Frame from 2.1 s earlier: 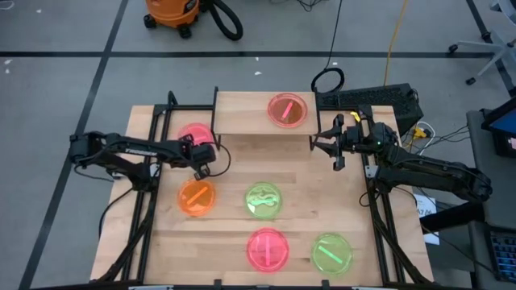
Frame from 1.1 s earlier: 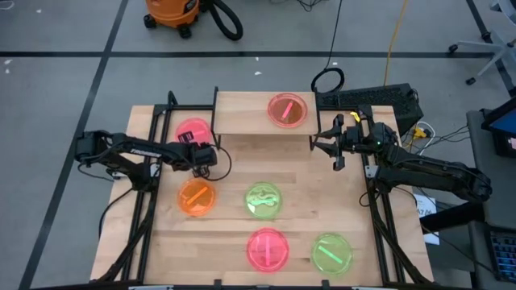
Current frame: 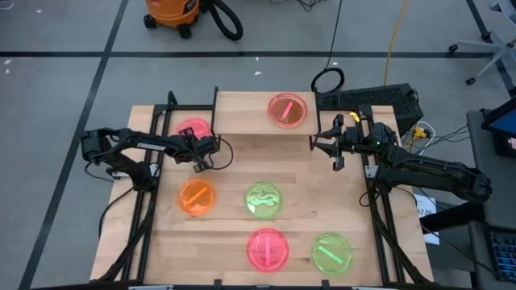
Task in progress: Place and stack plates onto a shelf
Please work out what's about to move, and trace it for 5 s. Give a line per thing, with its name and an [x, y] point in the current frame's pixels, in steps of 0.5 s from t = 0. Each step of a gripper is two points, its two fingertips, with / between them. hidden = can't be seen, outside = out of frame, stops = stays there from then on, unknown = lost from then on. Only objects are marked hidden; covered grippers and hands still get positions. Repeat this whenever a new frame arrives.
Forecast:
pink plastic plate: [193, 134] [192, 132] [191, 133] [195, 125] [211, 112] [256, 99] [278, 96] [286, 107] stops
robot's left gripper: [197, 146]/[199, 150] [195, 144]/[196, 147] [194, 147]/[194, 148] [194, 147]/[194, 147] [216, 130]/[216, 130] [252, 120]/[252, 120] [274, 115]/[274, 115] [281, 119]/[281, 121] [277, 120]/[276, 121] [274, 113]/[274, 118] [259, 115]/[259, 121]

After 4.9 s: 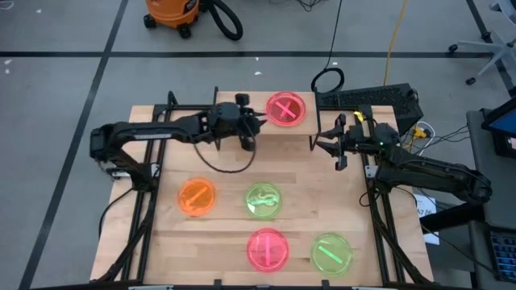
green plastic plate: [263, 201] [263, 201] [263, 201] [263, 201] [263, 201] [265, 202] [271, 207] [267, 207] stops
robot's left gripper: [265, 114]/[266, 120] [250, 124]/[251, 131] [238, 124]/[240, 130] stops
robot's right gripper: [315, 141]/[315, 134] [305, 150]/[305, 143] [285, 166]/[285, 160] [280, 184]/[280, 179] [274, 189]/[274, 185] [274, 190]/[275, 186] [272, 185]/[272, 185] [271, 175]/[271, 175] [283, 192]/[283, 187] [283, 193]/[284, 187] [279, 200]/[280, 195]

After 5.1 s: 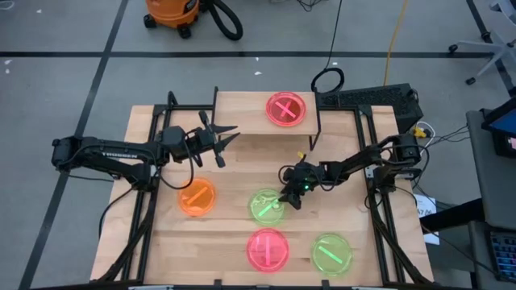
green plastic plate: [267, 207] [268, 207] [271, 198] [254, 153] [246, 110] [240, 111] [243, 113] stops
robot's left gripper: [238, 127]/[240, 133] [238, 127]/[240, 133] [238, 127]/[240, 133] [235, 120]/[238, 126] [234, 119]/[237, 125] [235, 120]/[238, 126] [235, 120]/[238, 126] [236, 122]/[238, 128] [235, 138]/[237, 144] [226, 178]/[226, 184] [211, 214]/[210, 219]
robot's right gripper: [279, 201]/[280, 196] [282, 196]/[282, 196] [276, 183]/[276, 183] [264, 135]/[264, 135] [258, 94]/[258, 94] [253, 96]/[253, 96] [255, 93]/[257, 91] [258, 90]/[260, 87] [289, 113]/[291, 108] [320, 128]/[321, 123] [320, 128]/[322, 123]

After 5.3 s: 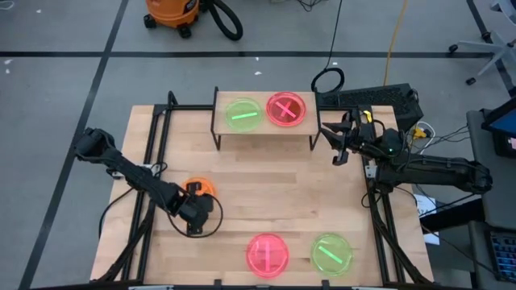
orange plastic plate: [197, 196] [200, 194] [203, 193] [206, 192] [220, 163] [233, 134] [243, 110] [244, 111] [245, 113] [243, 109] [240, 108]
robot's left gripper: [206, 208]/[206, 213] [204, 210]/[204, 216] [204, 209]/[205, 213] [208, 210]/[208, 210] [223, 187]/[223, 187] [235, 145]/[235, 145] [244, 129]/[244, 129] [242, 130]/[242, 130] [243, 130]/[243, 132] [239, 124]/[239, 126] [240, 121]/[239, 127]

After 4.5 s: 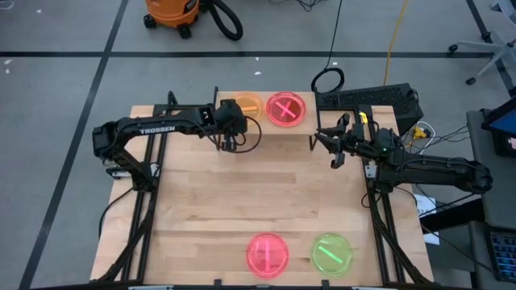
robot's left gripper: [239, 124]/[239, 126] [240, 121]/[239, 127] [244, 116]/[244, 122] [253, 125]/[253, 132] [256, 141]/[256, 148] [242, 143]/[244, 150] [227, 147]/[229, 154] [227, 147]/[229, 154] [229, 149]/[232, 156] [232, 152]/[234, 158] [232, 156]/[234, 163]
robot's right gripper: [316, 133]/[316, 129] [316, 133]/[316, 129] [316, 133]/[316, 129] [309, 142]/[310, 138] [301, 163]/[301, 159] [292, 174]/[292, 170] [280, 187]/[279, 182] [303, 208]/[302, 203] [322, 225]/[322, 221] [326, 236]/[326, 232] [322, 236]/[322, 234]

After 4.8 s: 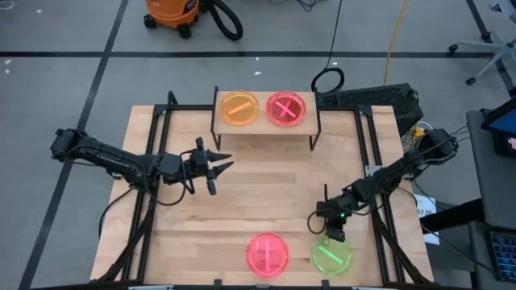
green plastic plate: [331, 254] [322, 247] [312, 241] [302, 226] [290, 197] [278, 169] [276, 135] [262, 112] [246, 101] [244, 102] [244, 105]
robot's left gripper: [232, 155]/[234, 162] [232, 159]/[234, 165] [236, 165]/[238, 172] [237, 169]/[239, 176] [237, 174]/[238, 181] [237, 174]/[238, 181] [233, 161]/[235, 168] [226, 150]/[229, 157] [220, 138]/[224, 144] [219, 133]/[224, 139] [220, 133]/[224, 139]
robot's right gripper: [326, 235]/[326, 232] [320, 234]/[320, 234] [312, 225]/[312, 225] [304, 203]/[304, 203] [296, 178]/[296, 178] [292, 156]/[292, 156] [295, 124]/[295, 124] [269, 105]/[269, 105] [259, 90]/[259, 90] stops

